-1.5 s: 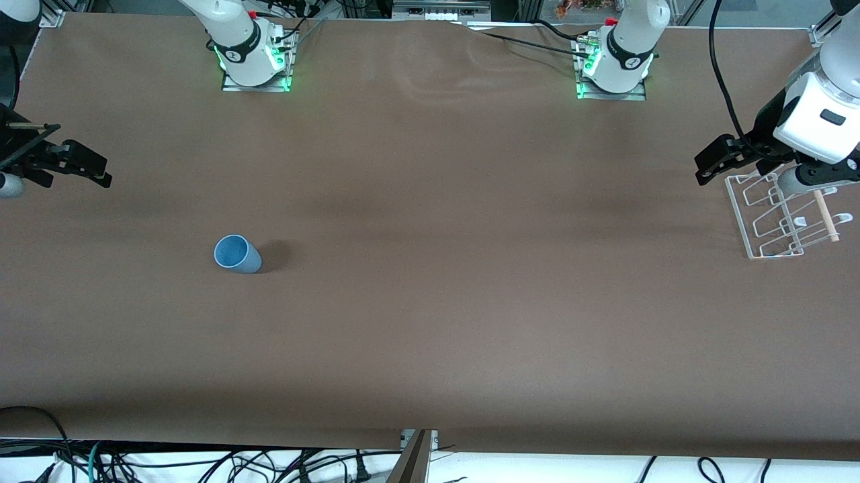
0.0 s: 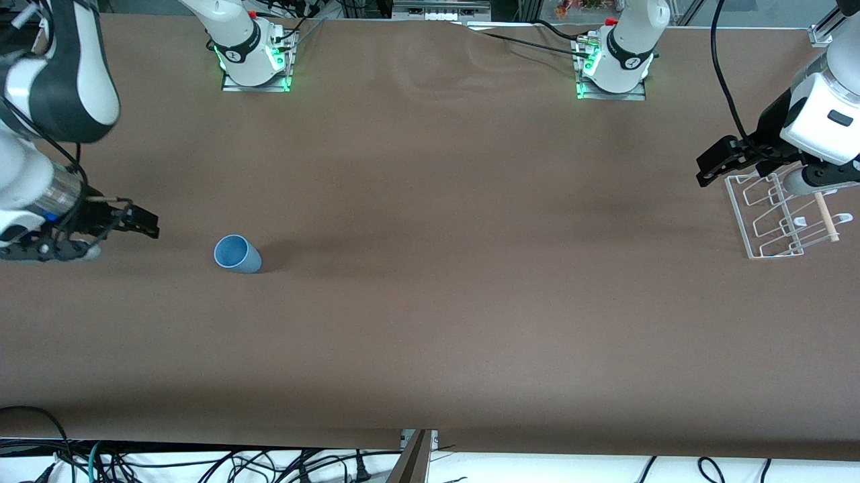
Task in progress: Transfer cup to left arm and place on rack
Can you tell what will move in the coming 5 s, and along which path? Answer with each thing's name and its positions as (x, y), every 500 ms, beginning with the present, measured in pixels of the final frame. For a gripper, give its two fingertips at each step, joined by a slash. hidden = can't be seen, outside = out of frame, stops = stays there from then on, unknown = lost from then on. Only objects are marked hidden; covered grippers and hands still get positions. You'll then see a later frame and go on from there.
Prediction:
blue plastic cup: (238, 254) (238, 254) (238, 254) (238, 254) (238, 253) (254, 258) (294, 261) (345, 250) (392, 239) (428, 221) (444, 200)
robot's left gripper: (701, 180)/(755, 171) (703, 181)/(757, 171) (703, 188)/(758, 180) (704, 195)/(760, 187) (691, 204)/(744, 197) (712, 199)/(768, 197) (717, 187)/(775, 185) (723, 183)/(782, 182) (592, 203)/(640, 218) (516, 196)/(551, 226) (499, 194)/(520, 225)
robot's right gripper: (106, 234)/(153, 233) (155, 257)/(197, 254) (176, 260)/(215, 257) (189, 255)/(226, 253) (210, 250)/(220, 250) (228, 257)/(230, 257) (276, 257)/(278, 257) (324, 243)/(325, 243) (383, 234)/(385, 235) (414, 211)/(416, 212) (422, 195)/(424, 196)

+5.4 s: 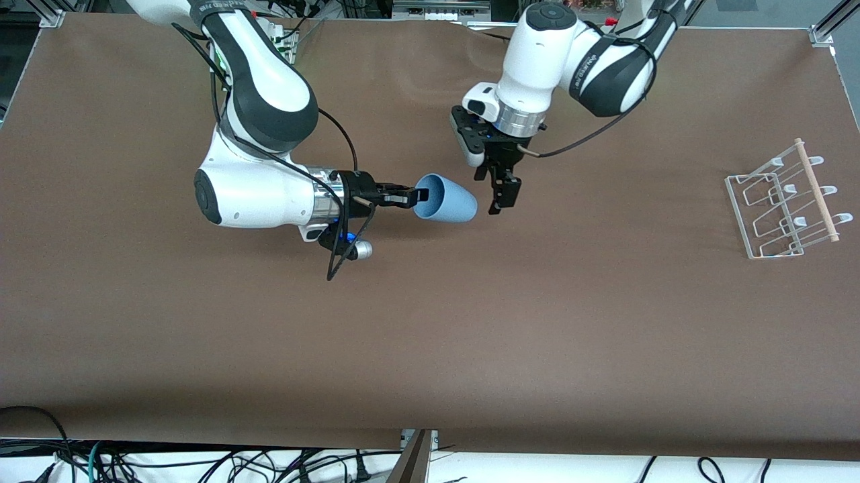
blue plastic cup: (445, 199) (449, 193) (453, 187) (454, 182) (458, 183) (459, 184) (542, 196) (625, 209) (705, 211) (776, 178) (832, 146)
robot's left gripper: (478, 181)/(493, 212) (472, 175)/(488, 208) (476, 178)/(491, 213) (470, 175)/(485, 210) (464, 180)/(477, 212) (463, 185)/(474, 210) (484, 196)/(498, 222) (578, 212)/(601, 237) (716, 187)/(743, 209) (813, 150)/(844, 167) (846, 114)/outside
robot's right gripper: (423, 194)/(425, 195) (424, 191)/(426, 191) (430, 183)/(432, 184) (431, 179)/(433, 180) (436, 178)/(438, 179) (434, 180)/(438, 181) (366, 200)/(391, 208) (269, 215)/(307, 223) (177, 232)/(220, 244) (103, 217)/(153, 226) (54, 183)/(108, 191)

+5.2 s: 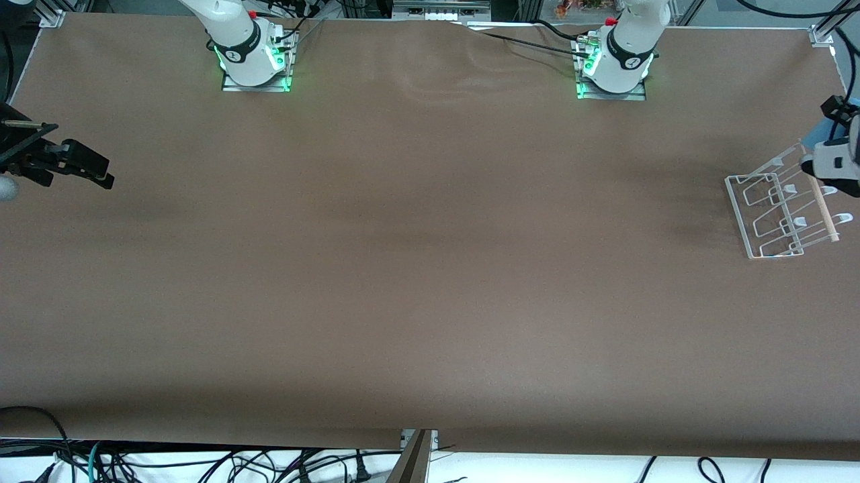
blue plastic cup: (822, 137) (808, 142) (796, 146) (794, 149) (793, 151) (791, 153) (761, 176) stops
robot's left gripper: (839, 101)/outside (809, 116)/(838, 130) (799, 121)/(827, 135) (803, 123)/(831, 137) (800, 126)/(827, 140) (794, 129)/(823, 144) (800, 133)/(840, 151) (802, 156)/(852, 173) (755, 170)/(814, 185) (763, 179)/(831, 195) (736, 162)/(792, 167)

